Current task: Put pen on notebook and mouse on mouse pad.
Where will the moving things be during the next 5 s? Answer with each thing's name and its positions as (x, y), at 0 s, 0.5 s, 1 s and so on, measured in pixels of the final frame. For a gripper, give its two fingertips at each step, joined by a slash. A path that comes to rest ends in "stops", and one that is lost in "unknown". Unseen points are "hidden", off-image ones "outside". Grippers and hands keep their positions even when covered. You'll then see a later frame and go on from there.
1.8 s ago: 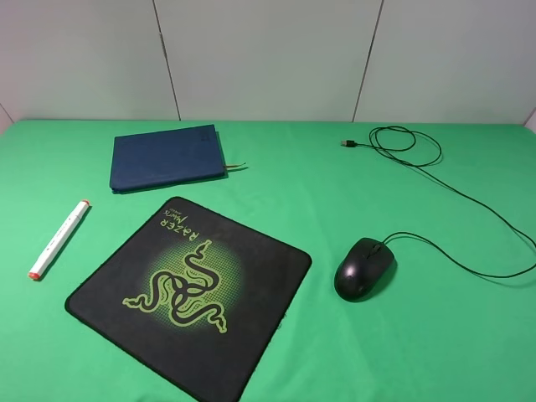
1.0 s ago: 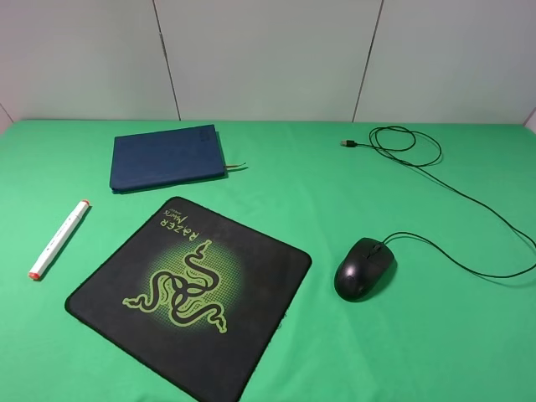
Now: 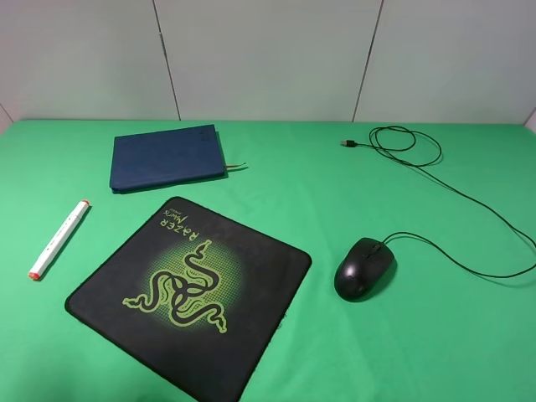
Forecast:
white marker pen with red ends: (59, 240) (59, 240) (59, 240) (59, 240) (59, 240) (59, 240) (56, 237) (52, 231) (47, 226) (32, 174) (61, 151)
left gripper: outside (0, 193)/(18, 193) (0, 203)/(59, 203) (8, 219)/(75, 220) (17, 233)/(89, 234) (30, 241)/(97, 242) (39, 241)/(91, 242) (39, 235)/(74, 236) (39, 229)/(57, 231) (24, 178)/(43, 179) (54, 152)/(72, 155)

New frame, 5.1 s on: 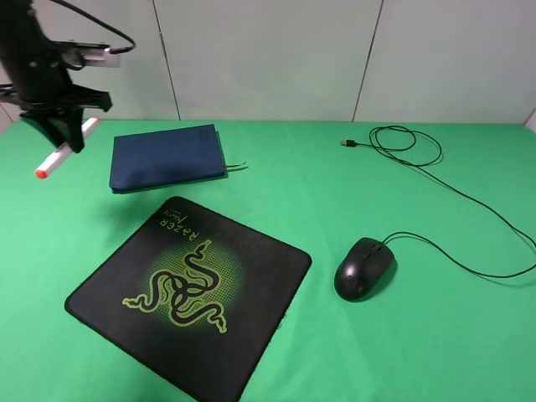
white marker pen with red ends: (67, 148) (137, 128) (144, 136) (151, 144) (157, 152) stops
left gripper: (60, 149)/(78, 152) (130, 129)/(144, 133) (135, 136)/(156, 142) (139, 144)/(169, 151) (144, 151)/(182, 160) (125, 117)/(171, 127) (105, 83)/(160, 93) (86, 49)/(149, 60) (34, 73)/(69, 83) (0, 90)/(17, 99) outside

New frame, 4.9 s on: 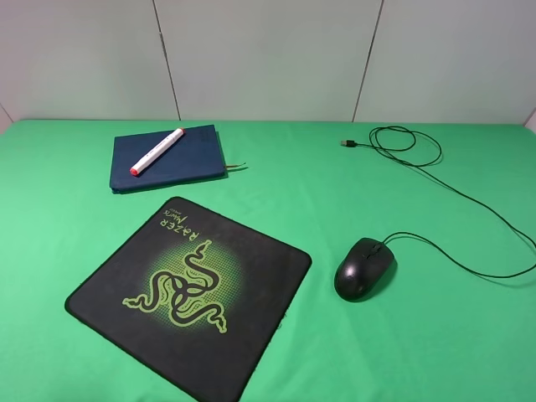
right gripper: outside outside outside outside outside outside outside (462, 136)/(534, 141) (415, 173)/(489, 179) (360, 221)/(437, 232) (342, 240)/(416, 257)

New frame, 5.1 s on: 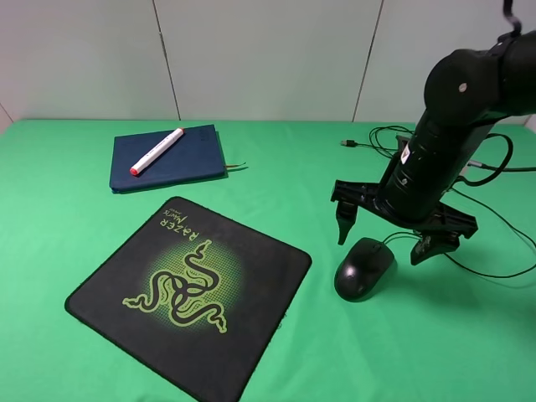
black wired mouse: (364, 269) (364, 269) (364, 269) (366, 271) (368, 268) (369, 251) (346, 241) (282, 247) (216, 274) (203, 277) (196, 283)
right gripper: (340, 243)/(413, 261) (338, 250)/(407, 268) (336, 258)/(402, 276) (341, 262)/(394, 276) (347, 258)/(392, 271) (346, 240)/(394, 253) (321, 227)/(371, 240) (256, 234)/(306, 243) (191, 264)/(240, 264) (178, 268)/(228, 266) (162, 265)/(231, 261)

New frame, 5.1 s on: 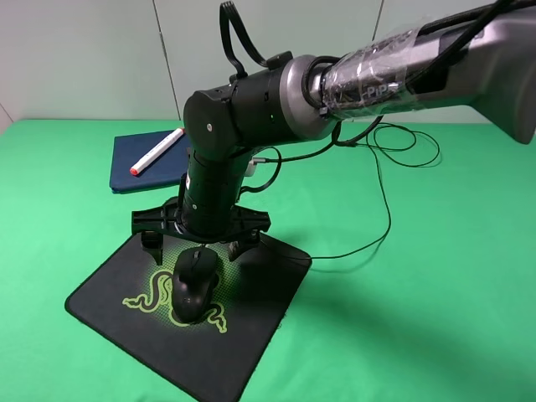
right gripper: (159, 265)/(231, 260) (159, 268)/(231, 262) (156, 239)/(234, 227) (182, 196)/(267, 172) (252, 240)/(328, 209) (363, 285)/(421, 233) (431, 286)/(482, 205) outside outside outside outside

